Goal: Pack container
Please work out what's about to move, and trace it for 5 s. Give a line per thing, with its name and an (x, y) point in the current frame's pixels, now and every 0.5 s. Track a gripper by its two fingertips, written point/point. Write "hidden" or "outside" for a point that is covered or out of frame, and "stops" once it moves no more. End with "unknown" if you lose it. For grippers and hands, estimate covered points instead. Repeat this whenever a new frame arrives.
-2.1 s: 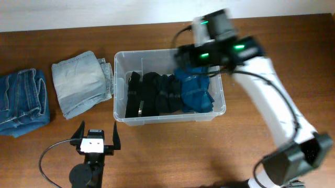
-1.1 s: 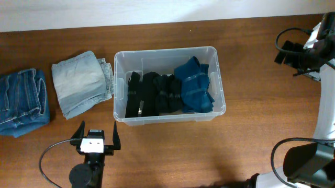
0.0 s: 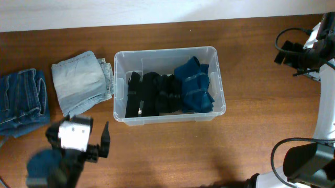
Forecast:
robot's left gripper: (71, 115)/(107, 122) (71, 81)/(103, 93) (68, 75)/(95, 91) (68, 70)/(89, 89) (79, 75)/(96, 93) (84, 79)/(99, 95) (83, 73)/(98, 90) (82, 74)/(97, 91) (84, 72)/(99, 89) (93, 85)/(102, 104) (93, 88)/(100, 109)

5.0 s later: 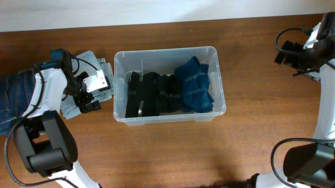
folded light blue jeans: (82, 84) (82, 84) (82, 84) (82, 84) (82, 84) (82, 84) (85, 89) (85, 89) (75, 75) (74, 74) (73, 73)
robot's left gripper: (93, 88)/(100, 109) (93, 89)/(101, 109) (93, 90)/(101, 110) (93, 88)/(101, 109) (94, 88)/(102, 108) (94, 88)/(103, 108) (97, 96)/(105, 116) (96, 94)/(105, 113) (80, 71)/(96, 89) (76, 79)/(95, 93) (76, 78)/(91, 92)

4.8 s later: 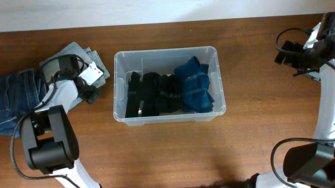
folded light blue jeans: (74, 74) (72, 71) (71, 69) (72, 65) (77, 52) (92, 42) (119, 44) (146, 46) (170, 50) (187, 59) (182, 57)
robot's left gripper: (77, 80)/(95, 95) (79, 84)/(85, 89) (81, 85)/(82, 87) (71, 72)/(74, 74) (65, 53)/(67, 56) (87, 36)/(91, 38) (121, 45)/(124, 48) (133, 48)/(136, 51) (165, 50)/(167, 54) (181, 56)/(183, 60) (173, 52)/(175, 55)

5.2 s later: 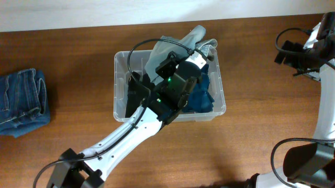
folded light blue jeans: (180, 56) (183, 63) (185, 72) (186, 79) (186, 85) stops
robot's left gripper: (171, 53)/(174, 55) (179, 63)/(182, 65) (181, 80)/(185, 87) (188, 97)/(189, 101) (187, 87)/(197, 111) (194, 81)/(205, 107) (199, 69)/(199, 69) (195, 80)/(195, 80) (193, 101)/(193, 101) (200, 63)/(200, 63) (200, 65)/(200, 65)

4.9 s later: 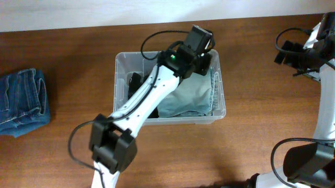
robot's left gripper: (201, 60)/(201, 60) (199, 70)/(199, 70) (200, 68)/(200, 68) (214, 89)/(214, 89) (214, 85)/(214, 85) (200, 84)/(200, 84) (197, 87)/(197, 87) (167, 62)/(167, 62) (165, 70)/(165, 70) (105, 34)/(105, 34) (43, 71)/(43, 71)

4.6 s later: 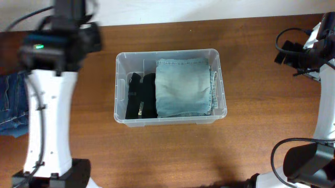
folded dark blue jeans: (22, 102) (22, 102) (22, 102) (22, 102) (22, 102) (22, 102) (22, 102) (20, 102) (29, 96) (65, 85) (100, 73)
robot's left gripper: (81, 41)/(81, 41) (32, 77)/(41, 74) (18, 90)/(49, 84) (27, 100)/(55, 98) (27, 110)/(54, 109) (22, 109)/(50, 107) (28, 110)/(47, 109) (37, 109)/(40, 109) (44, 96)/(48, 96) (40, 66)/(46, 66) (91, 62)/(97, 63)

